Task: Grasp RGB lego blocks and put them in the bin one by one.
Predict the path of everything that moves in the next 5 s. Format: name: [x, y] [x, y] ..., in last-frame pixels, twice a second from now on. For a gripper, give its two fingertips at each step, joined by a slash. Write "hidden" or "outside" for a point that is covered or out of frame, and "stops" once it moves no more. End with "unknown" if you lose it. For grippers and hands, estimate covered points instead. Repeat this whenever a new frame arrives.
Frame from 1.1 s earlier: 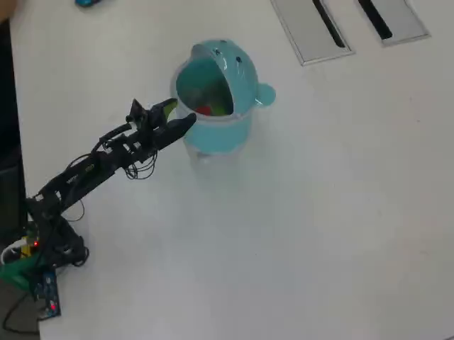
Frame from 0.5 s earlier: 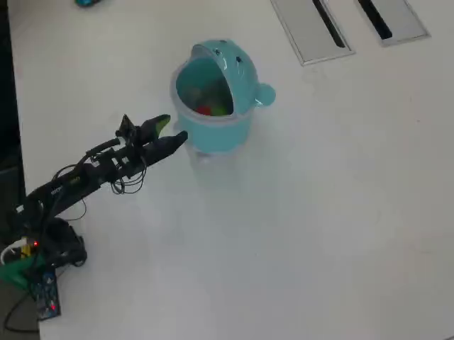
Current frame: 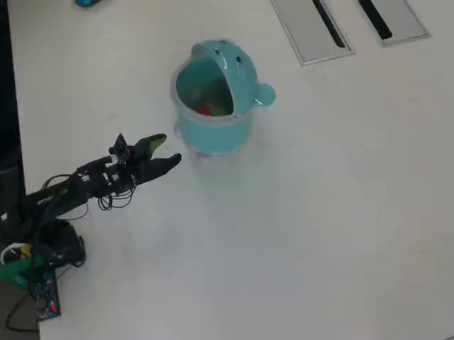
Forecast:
gripper: [170, 136]/[179, 150] [164, 146]/[172, 162] [157, 151]/[166, 168] [152, 157]/[159, 175] [153, 167]/[157, 185] [152, 178]/[153, 194] [151, 187]/[149, 201] [147, 196]/[143, 208] [147, 200]/[142, 210] [145, 210]/[136, 220] [144, 211]/[135, 221]

